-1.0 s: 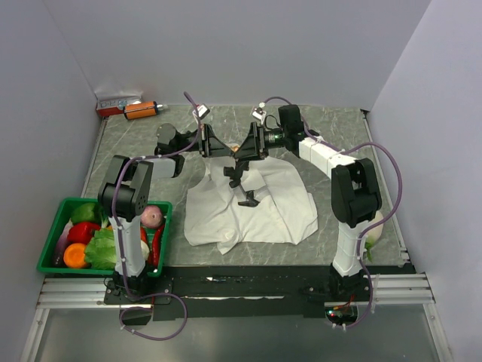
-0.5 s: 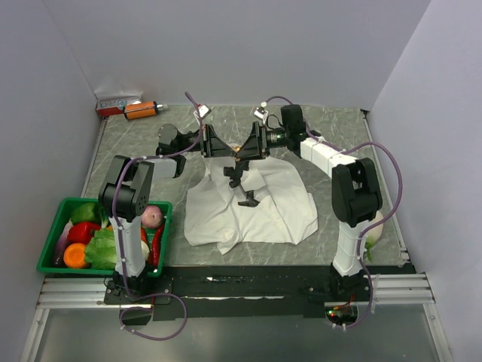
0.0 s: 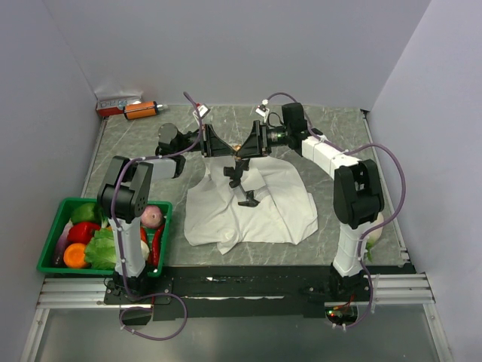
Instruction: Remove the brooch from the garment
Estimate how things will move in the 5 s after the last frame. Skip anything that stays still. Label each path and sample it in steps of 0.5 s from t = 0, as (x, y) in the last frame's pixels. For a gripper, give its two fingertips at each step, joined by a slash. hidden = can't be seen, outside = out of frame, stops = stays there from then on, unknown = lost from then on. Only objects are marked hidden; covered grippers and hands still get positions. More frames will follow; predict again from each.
small orange-gold brooch: (237, 149) (238, 152) (239, 154) (238, 156) (235, 155) (234, 155) (282, 143) (339, 184) hidden hidden hidden
robot's left gripper: (236, 152)/(236, 152) (236, 153)/(236, 153) (235, 157)/(235, 157) (233, 156)/(233, 156) (232, 155)/(232, 155) (232, 156)/(232, 156) (223, 144)/(224, 143) (221, 138)/(224, 137) (221, 139)/(224, 138) (221, 143)/(224, 142) (221, 144)/(224, 143)
robot's right gripper: (237, 154)/(241, 156) (239, 151)/(243, 153) (243, 141)/(247, 143) (244, 152)/(246, 152) (239, 157)/(239, 157) (238, 156)/(238, 156) (281, 144)/(281, 144) (346, 186)/(346, 186) (358, 184)/(358, 184) (358, 181)/(358, 181) (352, 191)/(355, 186)

